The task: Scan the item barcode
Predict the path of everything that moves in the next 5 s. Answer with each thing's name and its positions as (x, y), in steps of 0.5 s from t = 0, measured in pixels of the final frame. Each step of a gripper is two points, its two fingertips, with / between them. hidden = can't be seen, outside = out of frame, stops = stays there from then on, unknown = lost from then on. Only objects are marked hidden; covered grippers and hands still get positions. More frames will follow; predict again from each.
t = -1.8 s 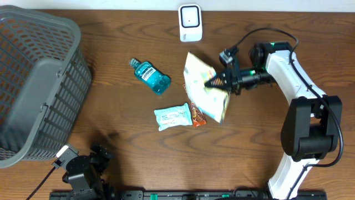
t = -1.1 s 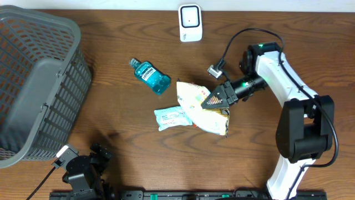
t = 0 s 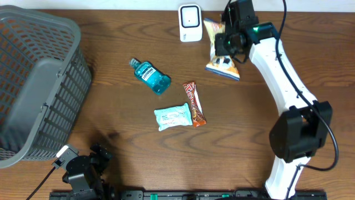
yellow snack bag: (221, 50) (204, 36) (199, 30) (219, 38) (300, 52) (322, 73) (328, 96) (328, 96) (333, 97) (341, 98) (352, 99)
robot's right gripper: (220, 44)/(220, 44) (202, 32)/(202, 32) (198, 27)/(198, 27) (209, 33)/(209, 33) (305, 37)/(305, 37) (347, 87)/(348, 88) outside (336, 58)/(353, 78) (323, 83)/(334, 94) (344, 94)/(344, 94) outside

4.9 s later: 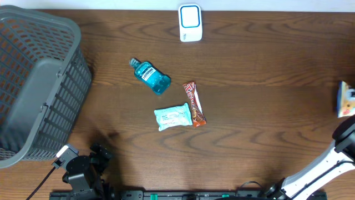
red candy bar: (195, 104) (195, 104) (195, 104) (195, 104) (195, 104) (197, 106) (199, 108) (201, 109) (208, 105) (212, 99) (213, 103)
robot's right gripper: outside (335, 44)/(340, 62) (236, 50)/(249, 57) (191, 75)/(209, 73) (187, 99)/(204, 96) (195, 101)/(196, 100) (197, 107)/(197, 107) (198, 109)/(198, 109) (198, 108)/(198, 108) (210, 92)/(210, 92) (205, 103)/(217, 97)

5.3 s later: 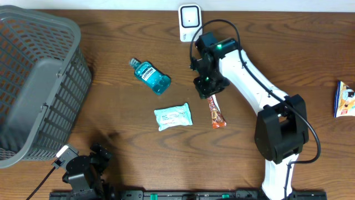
red candy bar: (214, 106) (214, 107) (216, 103) (216, 103) (216, 103) (216, 103) (211, 104) (197, 98) (193, 93) (192, 108) (194, 117)
robot's right gripper: (201, 97)/(207, 94) (213, 121)/(213, 121) (234, 110)/(234, 110) (204, 92)/(226, 104) (209, 88)/(219, 108) (212, 94)/(218, 110) (214, 107)/(214, 107) (189, 99)/(189, 99) (188, 95)/(188, 95) (186, 107)/(186, 107) (190, 119)/(190, 119)

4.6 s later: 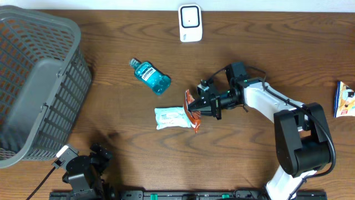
red candy bar: (192, 111) (195, 119) (198, 127) (199, 128) (198, 125) (201, 125) (208, 123) (215, 122) (220, 101) (202, 76) (193, 34)
robot's right gripper: (187, 110)/(187, 110) (191, 122)/(191, 122) (193, 128)/(193, 128) (194, 129)/(194, 129) (192, 125)/(192, 125) (194, 129)/(194, 129) (205, 133)/(205, 133) (209, 124)/(209, 124) (214, 102)/(214, 102) (200, 74)/(200, 74) (195, 38)/(195, 38)

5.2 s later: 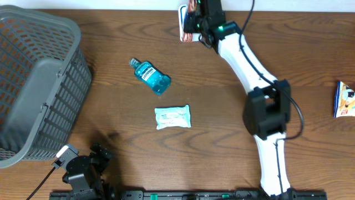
red candy bar: (190, 18) hidden hidden hidden (330, 69) (339, 79) stops
robot's right gripper: (188, 17)/(188, 17) (194, 6)/(194, 6) (207, 7)/(207, 7) (288, 16)/(288, 16) (346, 64)/(349, 65) (323, 36)/(341, 55) (221, 47)/(241, 56) (168, 105)/(193, 99) (153, 122)/(179, 118) (148, 116)/(169, 112) (159, 117)/(172, 112)

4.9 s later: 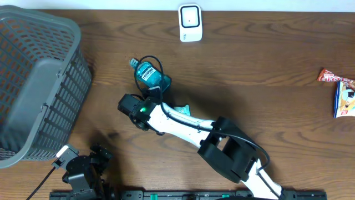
light blue wipes pack: (172, 117) (172, 118) (169, 117) (161, 114) (154, 110) (159, 113) (181, 115) (198, 117) (209, 117) (218, 110) (214, 94)
robot's right gripper: (156, 116)/(172, 112) (171, 117)/(171, 117) (159, 114)/(159, 114) (155, 106)/(155, 106) (146, 101)/(146, 101) (154, 102)/(154, 102) (182, 110)/(182, 110) (196, 109)/(196, 109) (206, 108)/(206, 108) (223, 104)/(223, 104) (228, 93)/(228, 93)

